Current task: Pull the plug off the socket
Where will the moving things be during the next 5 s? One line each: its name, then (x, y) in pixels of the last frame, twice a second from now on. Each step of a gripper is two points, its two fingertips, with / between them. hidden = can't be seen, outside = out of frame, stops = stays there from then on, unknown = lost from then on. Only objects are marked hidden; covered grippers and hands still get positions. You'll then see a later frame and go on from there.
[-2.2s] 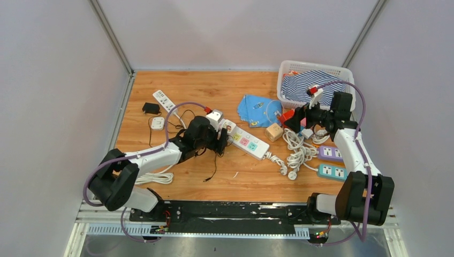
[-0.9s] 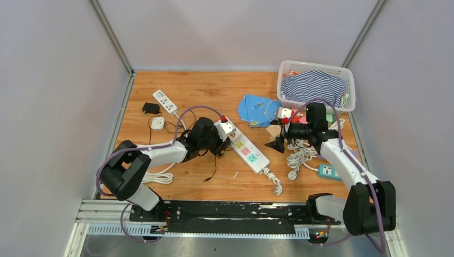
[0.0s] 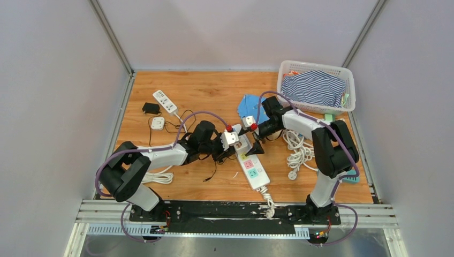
black plug adapter with thin cable: (228, 150) (228, 149) (227, 149) (226, 149) (226, 149) (225, 147) (223, 145) (221, 142) (215, 140) (212, 143) (212, 143)
robot's left gripper: (230, 151)/(232, 155) (230, 150)/(231, 155) (228, 150)/(230, 155) (228, 150)/(230, 154) (227, 148)/(228, 153) (227, 147)/(229, 151) (225, 145)/(227, 149) (223, 142)/(226, 145) (214, 133)/(219, 137) (191, 127)/(200, 130) (185, 129)/(201, 128)
robot's right gripper: (245, 155)/(238, 136) (241, 151)/(236, 140) (240, 151)/(236, 139) (240, 150)/(236, 139) (240, 150)/(236, 139) (240, 149)/(237, 137) (247, 145)/(244, 133) (248, 145)/(246, 133) (248, 146)/(246, 127) (251, 141)/(249, 120) (255, 142)/(257, 121)

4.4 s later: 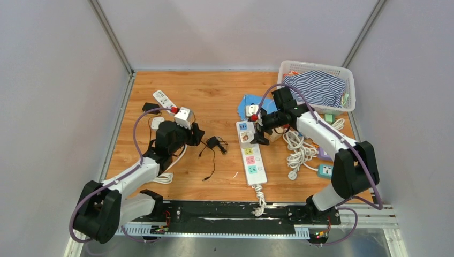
white power strip with coloured sockets: (250, 153) (250, 153) (250, 153) (250, 153) (250, 153) (251, 153) (252, 153) (253, 153) (255, 148) (255, 144) (254, 144)
robot's left gripper: (194, 128)/(204, 131) (183, 128)/(200, 128) (208, 130)/(221, 136) (232, 133)/(243, 150) (241, 128)/(251, 146) (240, 132)/(250, 148) (242, 133)/(251, 146) (246, 134)/(253, 145) (241, 131)/(250, 138) stops
robot's right gripper: (250, 142)/(248, 122) (254, 138)/(256, 117) (262, 145)/(266, 130) (263, 144)/(267, 131) (267, 145)/(271, 132) (273, 145)/(277, 132) (274, 147)/(277, 135) (274, 148)/(277, 136) (271, 150)/(274, 139) (263, 152)/(268, 140) (262, 150)/(267, 139)

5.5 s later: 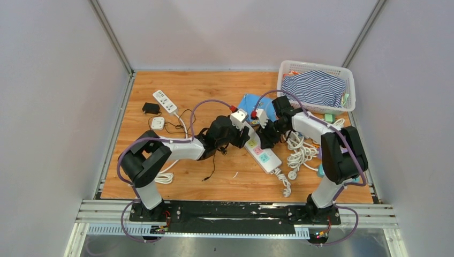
robot's left gripper: (240, 130)/(249, 137) (240, 130)/(249, 137) (238, 131)/(246, 138) (238, 131)/(246, 138) (235, 130)/(244, 137) (235, 134)/(243, 142) (233, 132)/(241, 137) (237, 127)/(244, 133) (233, 124)/(248, 137) (236, 131)/(248, 141) (236, 134)/(245, 141)

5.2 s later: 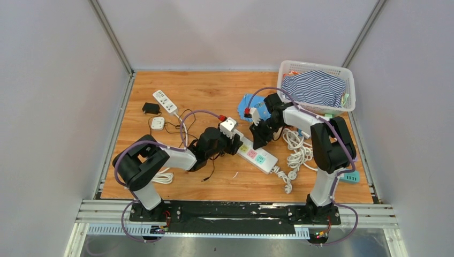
white cube plug adapter: (235, 137) (235, 139) (235, 138) (240, 139) (242, 135) (239, 132) (234, 134) (221, 138) (207, 143) (199, 147) (196, 149)
robot's left gripper: (234, 135)/(243, 142) (235, 136)/(244, 144) (235, 137)/(244, 144) (234, 135)/(243, 141) (241, 130)/(250, 138) (239, 129)/(248, 137) (235, 128)/(244, 136) (220, 138)/(229, 143) (201, 143)/(212, 146) (193, 148)/(204, 148) (191, 149)/(203, 149)
robot's right gripper: (255, 149)/(257, 146) (255, 149)/(257, 146) (255, 150)/(257, 147) (255, 150)/(257, 147) (255, 150)/(257, 148) (255, 150)/(257, 147) (259, 150)/(264, 142) (272, 137)/(279, 124) (272, 140)/(278, 126) stops

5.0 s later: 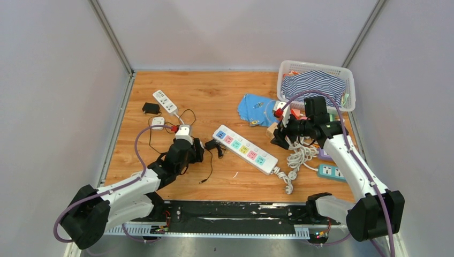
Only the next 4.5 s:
robot's left gripper: (191, 149)/(203, 149) (188, 149)/(204, 149) (186, 148)/(205, 147) (186, 143)/(203, 143) (196, 145)/(212, 149) (204, 141)/(218, 148) (192, 112)/(211, 124) (189, 108)/(208, 122) (186, 112)/(206, 126) (185, 111)/(204, 125)
robot's right gripper: (271, 141)/(277, 127) (272, 141)/(278, 127) (272, 141)/(278, 127) (273, 141)/(280, 126) (274, 141)/(282, 124) (281, 137)/(292, 119) (290, 120)/(309, 104) (294, 109)/(314, 95) stops

